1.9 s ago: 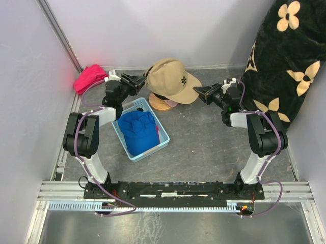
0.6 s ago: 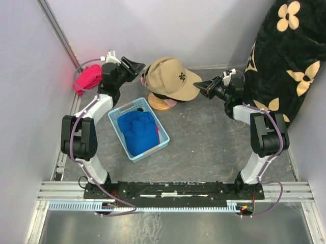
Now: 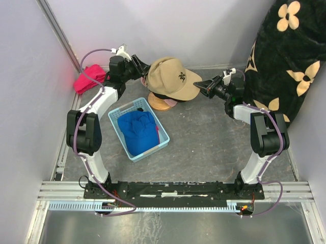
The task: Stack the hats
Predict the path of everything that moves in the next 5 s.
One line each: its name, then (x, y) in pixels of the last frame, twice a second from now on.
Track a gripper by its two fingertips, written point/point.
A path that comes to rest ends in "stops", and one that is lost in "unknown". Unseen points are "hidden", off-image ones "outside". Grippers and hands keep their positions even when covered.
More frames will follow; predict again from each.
robot's left gripper: (145, 69)/(150, 67) (146, 68)/(152, 66) (149, 66)/(150, 65) (148, 66)/(148, 66) (147, 66)/(147, 66) (147, 67)/(147, 67) (147, 68)/(147, 68) (147, 68)/(147, 68) (147, 68)/(147, 68) (144, 70)/(148, 68) (139, 74)/(146, 71)
robot's right gripper: (194, 85)/(194, 85) (194, 85)/(194, 86) (193, 85)/(194, 86) (194, 85)/(194, 86) (194, 87)/(194, 88) (193, 89)/(193, 90) (192, 90)/(192, 91) (192, 91)/(192, 91) (192, 91)/(193, 92) (194, 96)/(196, 100) (197, 103)/(200, 108)

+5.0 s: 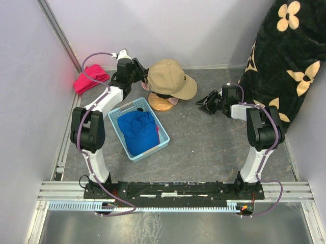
tan baseball cap: (170, 80) (170, 79) (170, 78) (170, 78) (170, 78) (170, 78) (170, 78) (171, 79) (172, 82) (172, 85) (172, 86)
robot's left gripper: (139, 74)/(146, 71) (138, 75)/(145, 72) (138, 75)/(146, 69) (136, 72)/(145, 66) (128, 79)/(136, 73) (137, 90)/(142, 86) (144, 94)/(149, 92) (148, 91)/(153, 88) (148, 91)/(153, 89) (149, 95)/(154, 93) (147, 96)/(153, 93)
robot's right gripper: (197, 104)/(200, 108) (197, 103)/(201, 107) (198, 102)/(201, 106) (200, 96)/(203, 99) (197, 75)/(200, 78) (186, 60)/(189, 62) (178, 59)/(180, 61) (174, 69)/(176, 72) (177, 70)/(179, 72) (180, 74)/(182, 76) (184, 69)/(187, 72)

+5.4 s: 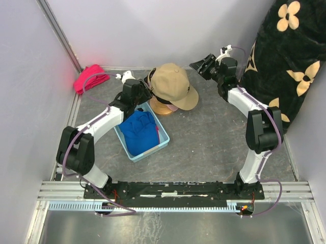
blue baseball cap: (139, 132) (139, 132) (139, 132) (139, 132) (139, 132) (139, 131) (139, 129) (137, 126) (135, 117) (135, 108) (142, 97)
robot's left gripper: (143, 96)/(151, 92) (133, 105)/(143, 101) (130, 117)/(140, 114) (131, 121)/(141, 118) (133, 120)/(142, 118) (138, 118)/(139, 118) (137, 115)/(137, 115) (134, 111)/(134, 111) (130, 106)/(130, 106) (129, 98)/(129, 98) (134, 85)/(134, 85)
robot's right gripper: (190, 65)/(195, 69) (192, 73)/(199, 74) (189, 91)/(196, 92) (189, 96)/(197, 96) (189, 99)/(197, 99) (190, 98)/(198, 98) (190, 99)/(198, 99) (190, 99)/(198, 99) (189, 100)/(197, 100) (188, 104)/(196, 104) (184, 108)/(190, 108)

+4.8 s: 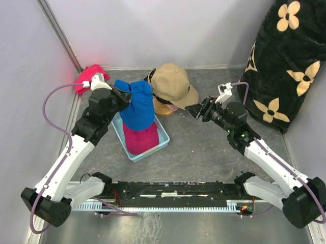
blue baseball cap: (136, 104) (148, 90) (157, 84) (163, 83) (164, 84) (165, 84) (166, 84) (167, 85) (169, 83) (173, 79) (172, 75)
robot's left gripper: (131, 93)/(131, 93) (142, 78)/(142, 78) (153, 70)/(153, 70) (158, 71)/(158, 71) (160, 71)/(160, 71) (161, 71)/(161, 71) (162, 72)/(162, 72) (162, 71)/(162, 71) (163, 72)/(163, 72) (163, 70)/(163, 70) (160, 64)/(160, 64)
robot's right gripper: (186, 107)/(193, 107) (182, 109)/(186, 109) (174, 115)/(178, 114) (167, 119)/(171, 117) (164, 118)/(168, 117) (163, 116)/(167, 114) (161, 115)/(164, 113) (160, 113)/(163, 111) (162, 111)/(163, 110) (175, 102)/(175, 101) (179, 86)/(179, 86)

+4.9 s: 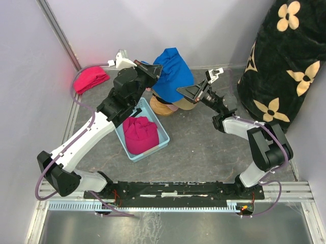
blue baseball cap: (172, 75) (172, 74) (171, 74) (170, 73) (171, 73) (175, 73) (180, 73) (179, 74) stops
robot's left gripper: (161, 65)/(161, 65) (156, 64)/(156, 64) (156, 65)/(156, 65) (150, 55)/(150, 55) (149, 58)/(149, 58) (161, 62)/(161, 62) (153, 55)/(160, 53) (145, 62)/(154, 59) (138, 63)/(143, 58) (146, 75)/(150, 71) (148, 73)/(149, 72)
robot's right gripper: (177, 89)/(177, 89) (188, 80)/(188, 80) (188, 77)/(188, 77) (185, 64)/(185, 64) (183, 67)/(183, 67) (194, 72)/(194, 72) (203, 72)/(203, 72) (203, 73)/(203, 73) (201, 74)/(201, 74) stops

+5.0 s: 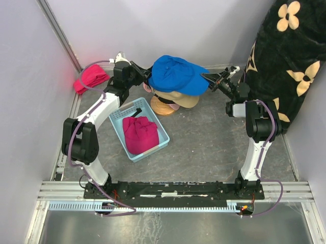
blue baseball cap: (177, 76) (177, 77) (177, 79) (177, 81) (177, 83) (176, 83) stops
robot's left gripper: (148, 73)/(150, 72) (150, 72)/(150, 72) (149, 73)/(149, 73) (149, 74)/(149, 74) (149, 74)/(149, 74) (149, 74)/(149, 74) (147, 76)/(147, 76) (146, 79)/(146, 79) (147, 80)/(147, 80) (147, 80)/(147, 80) (142, 83)/(146, 81)
robot's right gripper: (201, 75)/(201, 75) (200, 77)/(200, 77) (199, 80)/(199, 80) (199, 83)/(199, 83) (198, 86)/(198, 86) (197, 87)/(197, 87) (196, 88)/(196, 88) (196, 89)/(196, 89) (196, 89)/(195, 91) (197, 92)/(197, 97) (199, 93)/(200, 98)

